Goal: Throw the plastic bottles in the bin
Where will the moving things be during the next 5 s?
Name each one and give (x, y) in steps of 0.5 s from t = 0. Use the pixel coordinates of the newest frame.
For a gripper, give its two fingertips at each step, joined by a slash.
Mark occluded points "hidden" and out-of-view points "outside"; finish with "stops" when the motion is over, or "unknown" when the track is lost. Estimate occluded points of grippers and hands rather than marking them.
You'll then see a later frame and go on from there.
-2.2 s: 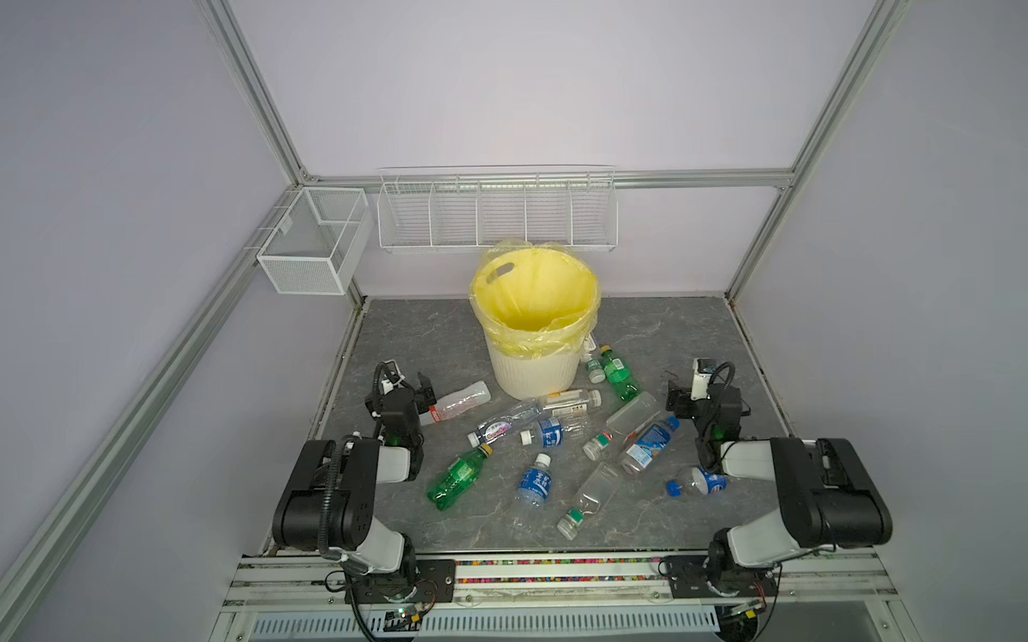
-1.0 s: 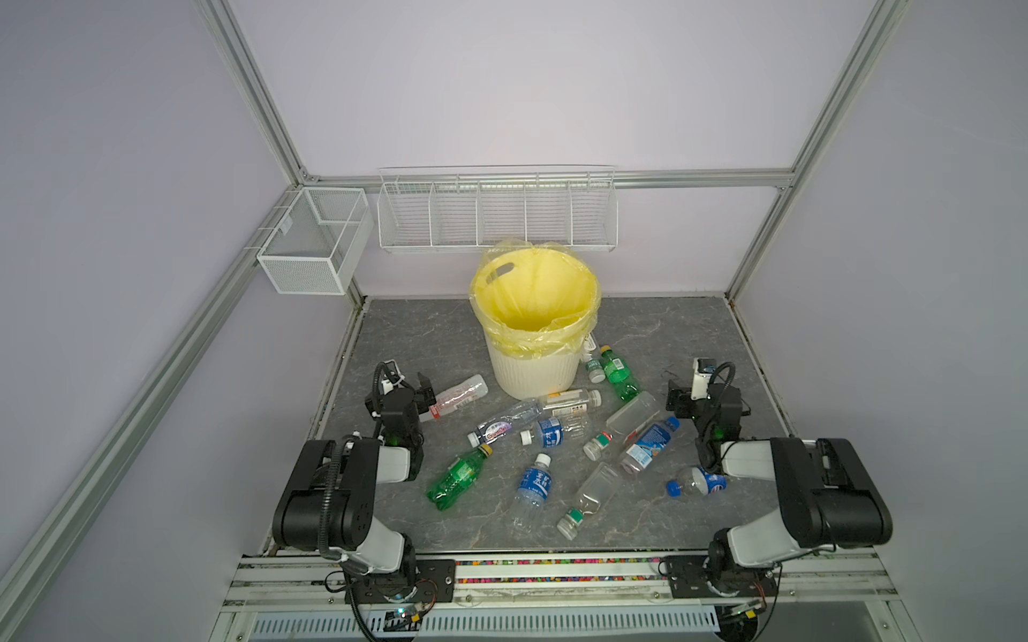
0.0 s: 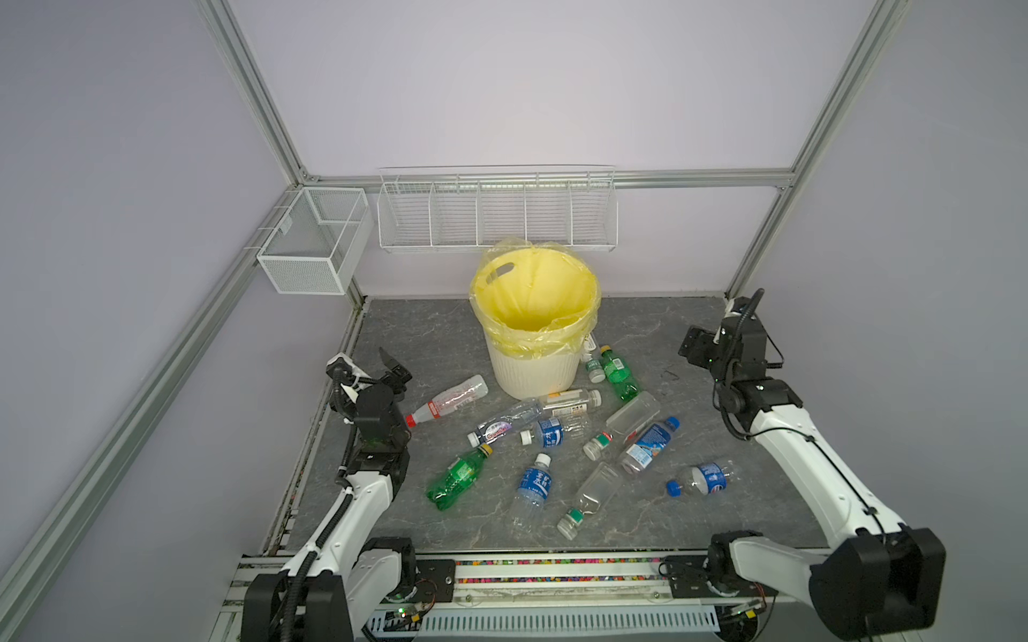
small clear bottle with blue cap: (704, 478) (704, 478) (704, 478) (704, 478) (704, 477) (701, 477) (700, 472) (708, 437) (694, 412) (673, 392) (653, 372)
left gripper: (339, 360)/(381, 348) (404, 377)/(428, 387) (457, 392)/(467, 418) (463, 394)/(471, 419) stops
right gripper: (691, 329)/(681, 353) (707, 381)/(694, 406) (717, 424)/(706, 450) (705, 434)/(708, 463) (693, 443)/(710, 475) (683, 454)/(712, 484) (688, 456)/(713, 478) (699, 428)/(721, 445) (685, 406)/(705, 427) (664, 389)/(683, 415) (643, 371)/(661, 404)

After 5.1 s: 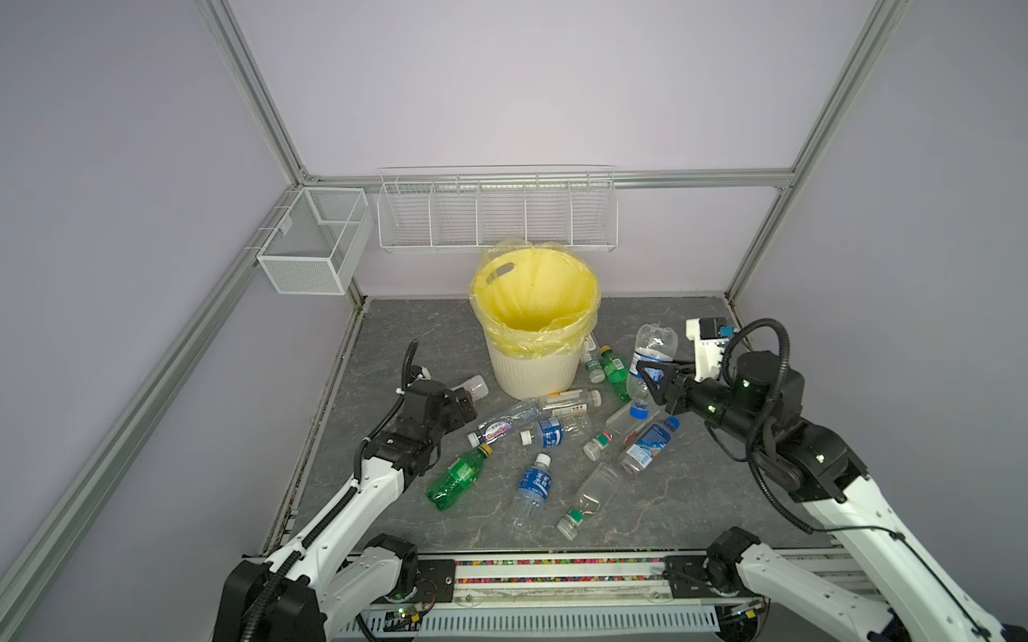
green bottle with yellow cap: (458, 478) (458, 478) (458, 478) (458, 478) (458, 478) (459, 480) (461, 481) (466, 483) (474, 484) (479, 469) (476, 427)
left gripper: (469, 390)/(474, 417) (468, 391)/(474, 417) (468, 391)/(474, 417) (474, 403)/(479, 430) (482, 416)/(485, 446) (479, 434)/(489, 456) (473, 452)/(492, 464) (469, 468)/(491, 479) (466, 481)/(491, 490) (470, 475)/(494, 481) (468, 441)/(492, 448)
right gripper: (639, 368)/(657, 401) (609, 339)/(623, 372) (578, 311)/(588, 343) (588, 342)/(598, 373) (608, 387)/(618, 418) (613, 400)/(623, 431) (613, 405)/(624, 436) (614, 406)/(624, 437) (613, 408)/(622, 438) stops

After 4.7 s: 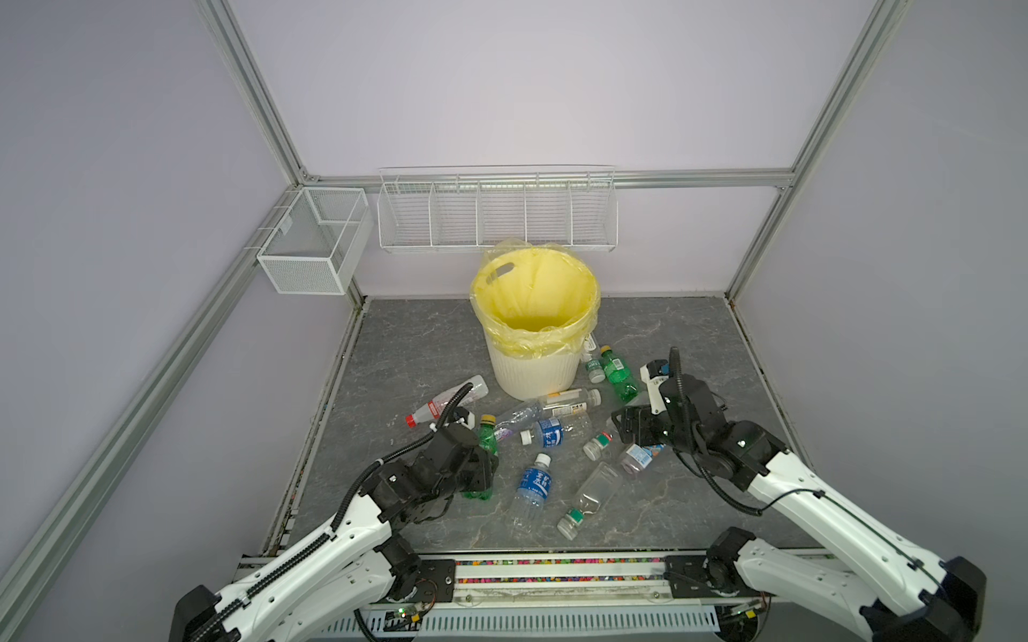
green bottle with yellow cap: (480, 459) (474, 406) (467, 355) (427, 382) (481, 324) (524, 278) hidden hidden hidden hidden hidden
left gripper: (472, 467)/(496, 473) (466, 424)/(488, 432) (458, 380)/(482, 387) (422, 414)/(448, 412) (488, 323)/(504, 335) (534, 253)/(542, 279) (510, 274)/(510, 311) (506, 319)/(504, 354) (498, 351)/(496, 384) (487, 369)/(488, 400) (485, 372)/(487, 403)
right gripper: (614, 412)/(622, 443) (615, 416)/(623, 446) (615, 416)/(623, 446) (614, 412)/(622, 443) (616, 412)/(624, 443) (622, 413)/(630, 446) (639, 424)/(646, 456) (644, 425)/(645, 457) (633, 421)/(634, 452) (626, 419)/(624, 448) (625, 423)/(620, 452)

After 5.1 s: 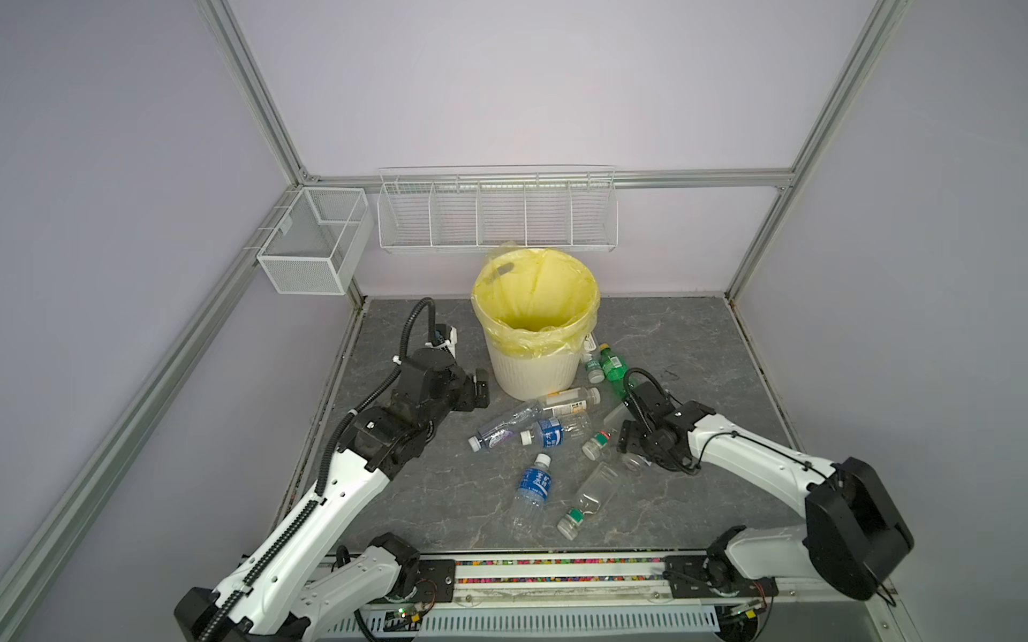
blue-label bottle with blue cap: (647, 445) (647, 445) (651, 440) (656, 430) (667, 409) (666, 383) (649, 358) (668, 388) (624, 314) (586, 249) hidden
right gripper: (625, 424)/(620, 453) (623, 425)/(620, 453) (634, 429)/(630, 455) (644, 428)/(641, 454) (651, 417)/(656, 447) (646, 400)/(658, 432) (628, 379)/(643, 413) (646, 404)/(662, 443) (600, 333)/(614, 370) (562, 274)/(573, 308) (595, 320)/(604, 353)

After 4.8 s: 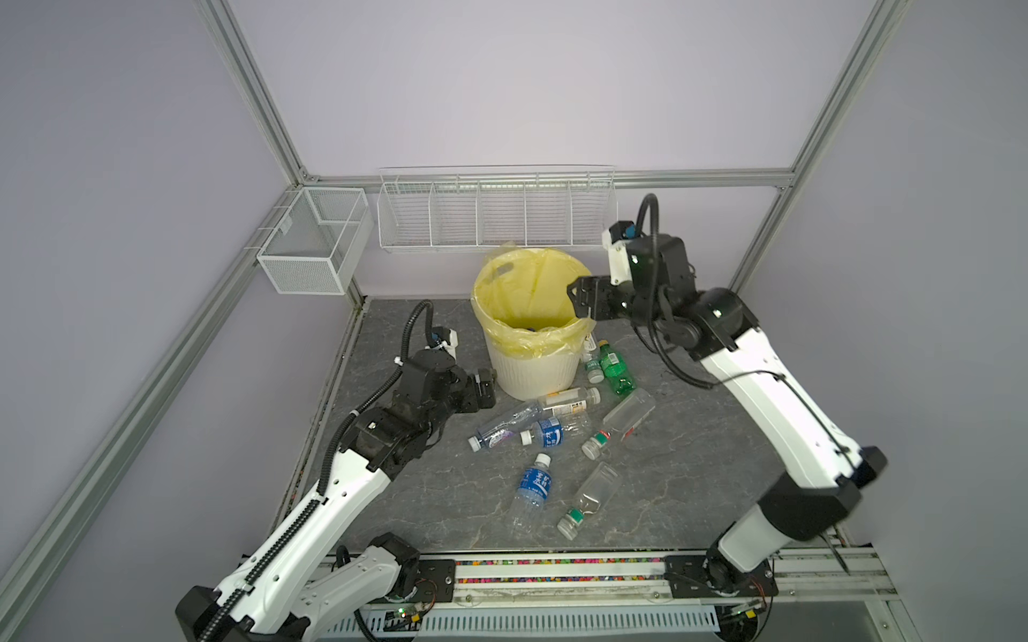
blue-label bottle with white cap: (532, 490) (532, 490) (532, 490) (532, 490) (533, 489) (535, 489) (537, 488) (537, 478) (496, 416) (461, 378) (443, 375)
left gripper: (491, 372)/(493, 404) (502, 380)/(502, 412) (516, 403)/(515, 434) (532, 446)/(530, 476) (535, 472)/(538, 497) (531, 482)/(542, 500) (527, 492)/(545, 504) (520, 490)/(541, 499) (483, 437)/(506, 445) (452, 401)/(475, 406) (434, 401)/(458, 403)
right gripper: (569, 284)/(577, 316) (635, 374)/(644, 409) (641, 402)/(649, 436) (646, 415)/(653, 449) (649, 419)/(655, 454) (650, 419)/(655, 453) (650, 419)/(655, 453) (651, 419)/(654, 453) (652, 422)/(655, 454) (646, 419)/(648, 451) (642, 416)/(644, 448)

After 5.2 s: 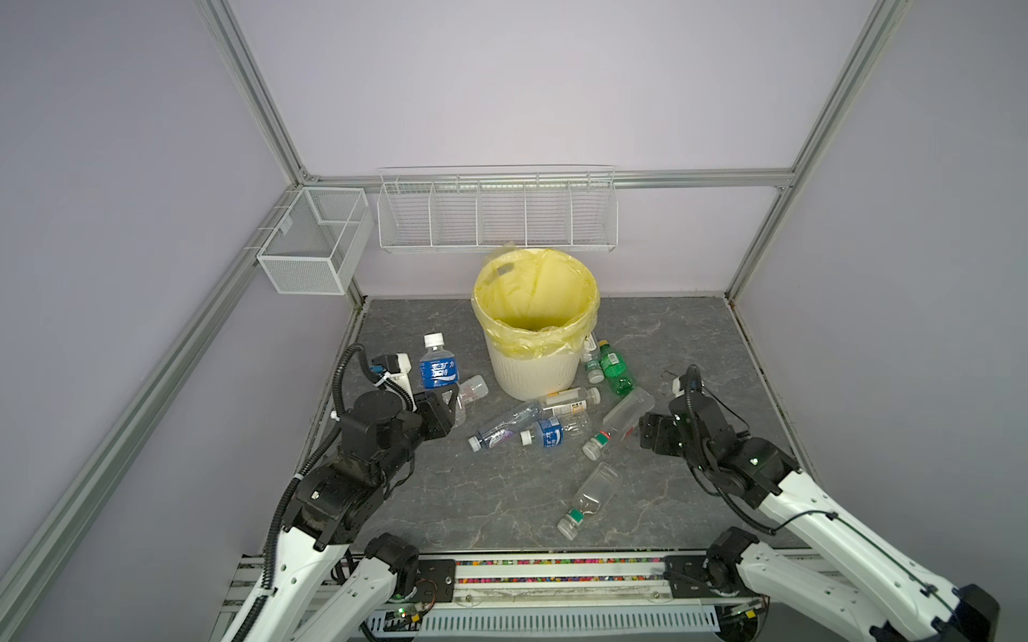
blue-label bottle with white cap: (440, 384) (464, 353) (539, 319) (548, 319) stops
left gripper: (431, 411)/(455, 412) (453, 367)/(473, 374) (512, 267)/(518, 297) (501, 297)/(498, 333) (503, 345)/(499, 378) (500, 370)/(498, 401) (496, 385)/(496, 412) stops
right gripper: (641, 416)/(642, 448) (640, 414)/(641, 446) (644, 416)/(645, 448) (645, 419)/(647, 451) (640, 419)/(641, 451) (625, 409)/(624, 438) (609, 395)/(607, 421) (602, 392)/(604, 417) (606, 396)/(606, 419) (610, 400)/(606, 420) (621, 399)/(619, 419)

